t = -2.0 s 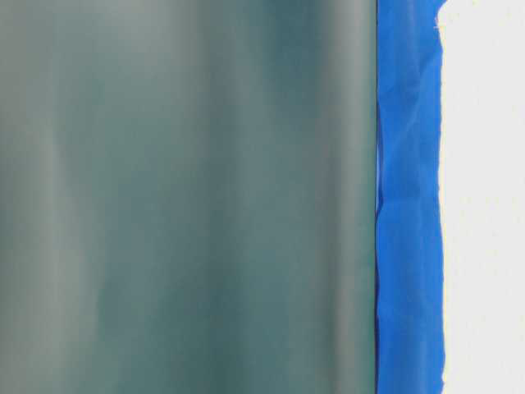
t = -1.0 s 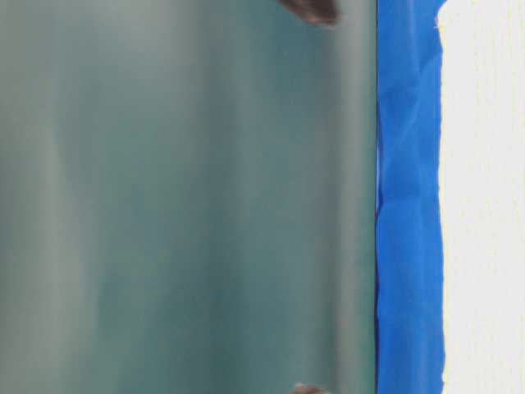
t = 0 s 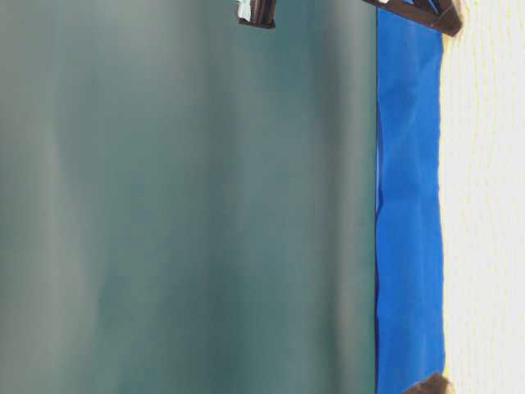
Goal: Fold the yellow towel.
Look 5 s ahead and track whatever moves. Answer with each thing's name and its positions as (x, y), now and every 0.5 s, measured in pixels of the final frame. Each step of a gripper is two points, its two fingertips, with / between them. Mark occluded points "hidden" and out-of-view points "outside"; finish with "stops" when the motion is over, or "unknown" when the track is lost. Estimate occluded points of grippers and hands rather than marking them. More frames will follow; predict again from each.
yellow checked towel: (484, 197) (483, 197) (479, 197) (469, 197) (479, 195) (502, 194) (515, 195) stops
left gripper: (448, 381)/(440, 375) (452, 382)/(444, 377) (446, 385)/(440, 380) (428, 389)/(421, 385) outside outside outside outside outside outside outside
right gripper: (454, 34)/(460, 27) (445, 33)/(452, 27) (433, 33)/(440, 26) (415, 32)/(421, 26) outside outside outside outside outside outside outside

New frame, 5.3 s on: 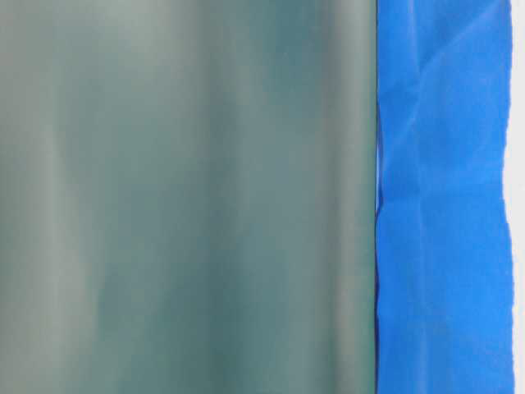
yellow checked towel: (517, 195) (515, 195) (484, 195) (441, 197) (437, 205) (413, 211) (422, 101) (401, 51) (419, 58) (454, 90) (465, 144)
left gripper: outside outside outside outside outside (338, 256)/(326, 244) (324, 77)/(312, 68) (328, 0)/(314, 0) (372, 0)/(358, 0) (491, 17)/(478, 16) (515, 96)/(506, 92)
right gripper: outside outside outside outside (323, 49)/(331, 41) (299, 96)/(305, 90) (305, 115)/(311, 109) (294, 111)/(299, 105) (307, 119)/(312, 114) (344, 156)/(349, 151) (354, 188)/(360, 183)

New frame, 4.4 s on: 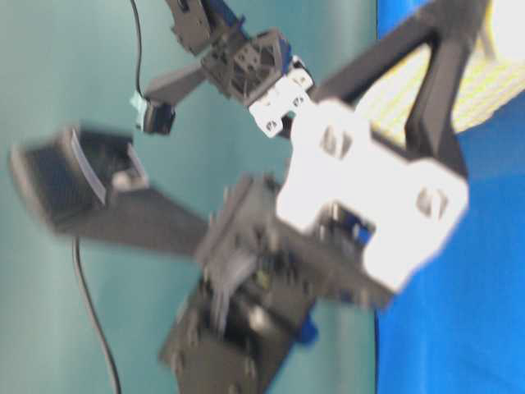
yellow checked towel: (451, 78) (463, 132) (470, 169) (472, 179) (472, 179) (472, 179) (472, 179) (472, 178) (472, 176) (467, 176) (457, 180)
left gripper: (486, 0)/(472, 0) (510, 79)/(500, 75) (523, 169)/(505, 161) (518, 275)/(475, 260) (380, 349)/(359, 319) (347, 313)/(335, 301) (361, 261)/(352, 255) (386, 245)/(379, 240) (412, 238)/(407, 233) (414, 235)/(409, 230) (383, 236)/(378, 231)
right gripper: (341, 149)/(346, 144) (352, 181)/(358, 176) (355, 203)/(361, 198) (344, 210)/(352, 204) (292, 135)/(301, 130) (288, 99)/(297, 92) (335, 124)/(343, 118) (370, 136)/(377, 130) (400, 143)/(406, 136) (408, 144)/(414, 137) (387, 138)/(392, 132)

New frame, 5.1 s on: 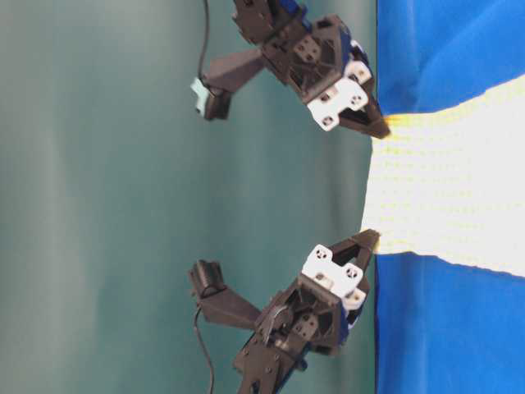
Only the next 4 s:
yellow checked towel: (455, 181) (458, 180) (468, 176) (497, 159) (503, 160) (504, 164) (504, 168) stops
left gripper: (378, 236)/(372, 231) (409, 252)/(401, 247) (450, 270)/(438, 262) (514, 277)/(512, 268) (509, 302)/(500, 285) (490, 332)/(469, 304) (471, 361)/(439, 323) outside outside
right gripper: (383, 137)/(389, 131) (402, 121)/(410, 114) (430, 103)/(441, 93) (476, 78)/(490, 65) (465, 72)/(487, 53) (442, 71)/(473, 44) (419, 71)/(459, 36) outside outside

